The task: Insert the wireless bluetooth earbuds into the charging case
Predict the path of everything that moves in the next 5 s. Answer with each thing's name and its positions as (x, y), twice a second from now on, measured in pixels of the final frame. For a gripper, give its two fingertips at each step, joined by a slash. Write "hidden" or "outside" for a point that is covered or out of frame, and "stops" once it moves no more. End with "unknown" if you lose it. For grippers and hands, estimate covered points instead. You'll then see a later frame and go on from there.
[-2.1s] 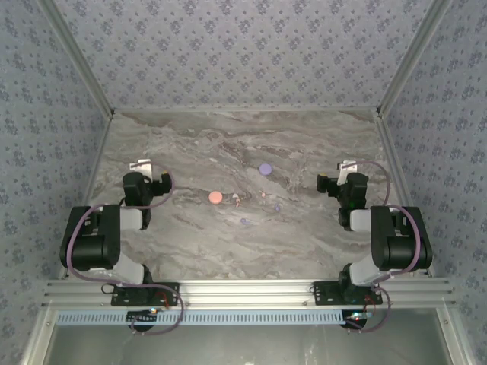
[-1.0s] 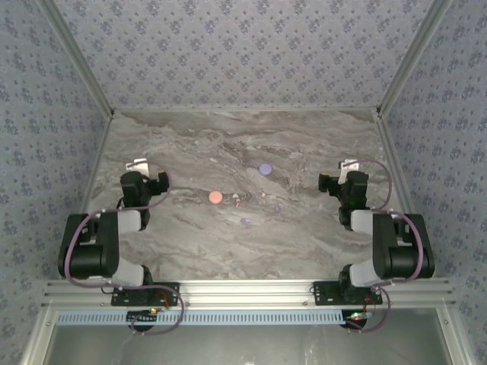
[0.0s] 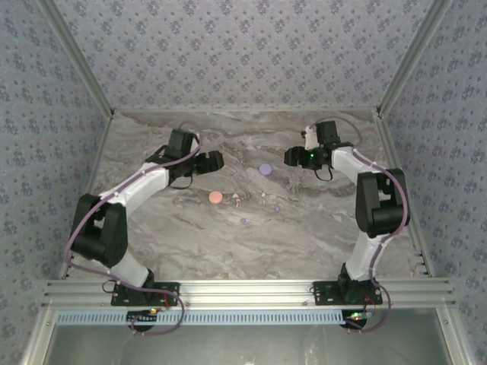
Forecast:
robot's left gripper: (199, 167)/(219, 161) (233, 166)/(246, 162) (244, 171)/(254, 167) (252, 172)/(260, 167) (252, 172)/(260, 167) (255, 171)/(262, 167) stops
robot's right gripper: (286, 160)/(299, 162) (273, 163)/(278, 165) (270, 164)/(275, 166) (266, 166)/(270, 168) (266, 167)/(270, 169) (266, 167)/(270, 169) (267, 167)/(270, 169) (267, 167)/(270, 169) (269, 171)/(274, 173) (272, 169)/(278, 172) (272, 170)/(279, 173)

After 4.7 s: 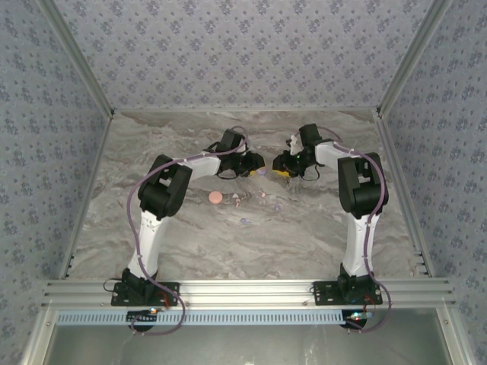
purple charging case: (261, 170) (260, 169) (258, 168) (258, 161) (260, 136) (264, 136) (265, 137) (266, 134) (267, 134) (267, 134) (266, 139)
robot's left gripper: (259, 170)/(264, 166) (258, 170)/(263, 167) (256, 169)/(260, 167) (257, 159)/(259, 158) (259, 132)/(261, 132) (263, 134)/(265, 134) (265, 135)/(266, 135) (263, 134)/(267, 136) (263, 135)/(267, 137) (264, 136)/(267, 137) (263, 143)/(265, 144)
robot's right gripper: (273, 169)/(278, 172) (272, 170)/(279, 173) (273, 170)/(279, 173) (279, 159)/(286, 163) (274, 145)/(279, 145) (267, 142)/(270, 139) (267, 141)/(268, 140) (269, 138)/(270, 137) (271, 136)/(273, 135) (270, 137)/(271, 136) (272, 143)/(278, 140)

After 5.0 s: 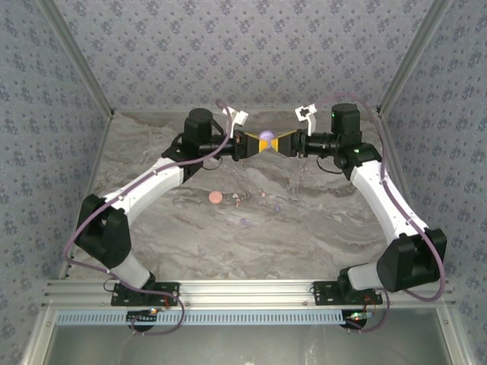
purple charging case: (266, 139) (266, 150) (268, 154) (269, 157) (260, 158) (250, 167) (247, 171) (247, 173) (247, 175) stops
robot's left gripper: (263, 143)/(265, 144) (264, 151)/(265, 154) (267, 156)/(268, 159) (267, 160)/(268, 163) (257, 161)/(259, 164) (246, 170)/(247, 173) (244, 176)/(246, 179) (244, 179)/(246, 182) stops
robot's right gripper: (272, 143)/(277, 140) (274, 155)/(282, 150) (271, 156)/(280, 150) (275, 150)/(286, 146) (288, 151)/(301, 148) (290, 197)/(300, 197) (278, 208)/(283, 208) (271, 202)/(274, 202) (274, 203)/(276, 203) (281, 202)/(285, 202) (288, 207)/(290, 207)

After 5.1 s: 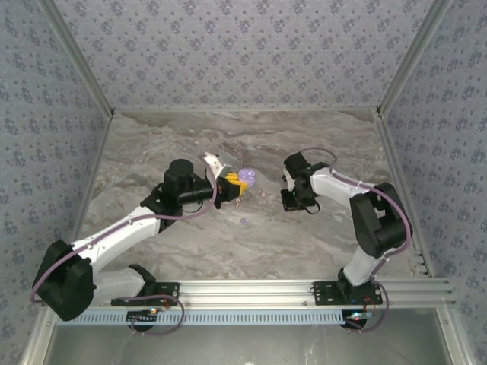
robot's right gripper: (288, 209)/(290, 208) (284, 211)/(286, 211) (274, 207)/(279, 207) (277, 203)/(284, 202) stops

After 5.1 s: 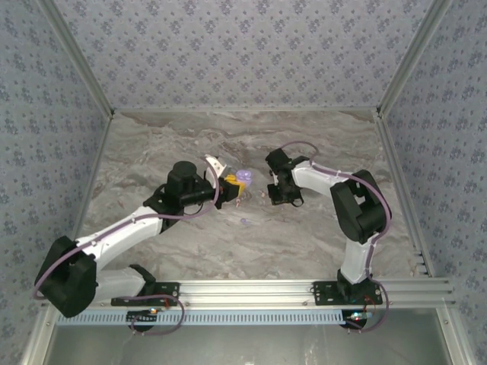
purple charging case: (243, 179) (244, 184) (248, 183) (255, 182) (258, 174) (259, 170) (258, 169) (258, 169) (259, 169) (259, 169) (254, 169)
robot's left gripper: (240, 182)/(243, 185) (242, 188)/(245, 189) (246, 186)/(249, 187) (252, 186)/(255, 187) (256, 178)/(259, 179) (257, 173)/(259, 174) (256, 173)/(259, 173) (256, 172)/(258, 172) (257, 171)/(260, 172) (258, 172)/(260, 173) (255, 174)/(257, 175)
robot's right gripper: (277, 202)/(282, 201) (278, 193)/(282, 193) (273, 179)/(278, 179) (266, 160)/(270, 160) (260, 158)/(264, 158) (257, 159)/(261, 159) (257, 159)/(261, 159) (257, 159)/(261, 159) (257, 161)/(263, 161) (259, 164)/(267, 163) (263, 163)/(274, 162)

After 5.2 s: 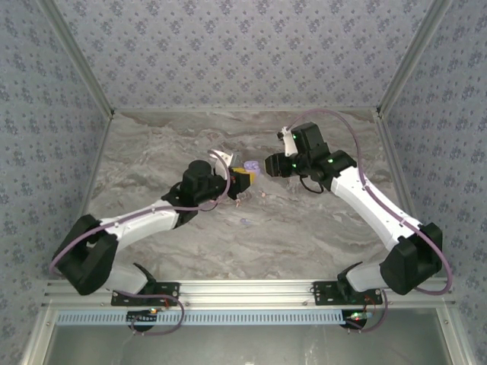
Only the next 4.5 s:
purple charging case: (252, 169) (231, 171) (216, 176) (213, 178) stops
purple earbud: (256, 170) (235, 172) (220, 177) (217, 179) stops
robot's left gripper: (250, 173)/(252, 175) (229, 175)/(232, 176) (213, 181)/(216, 182) (210, 184)/(214, 185) stops
robot's right gripper: (268, 165)/(279, 163) (270, 198)/(281, 195) (249, 219)/(258, 215) (240, 219)/(247, 214) (240, 219)/(248, 214) (241, 220)/(248, 216) (258, 210)/(263, 208) (277, 203)/(283, 203) stops

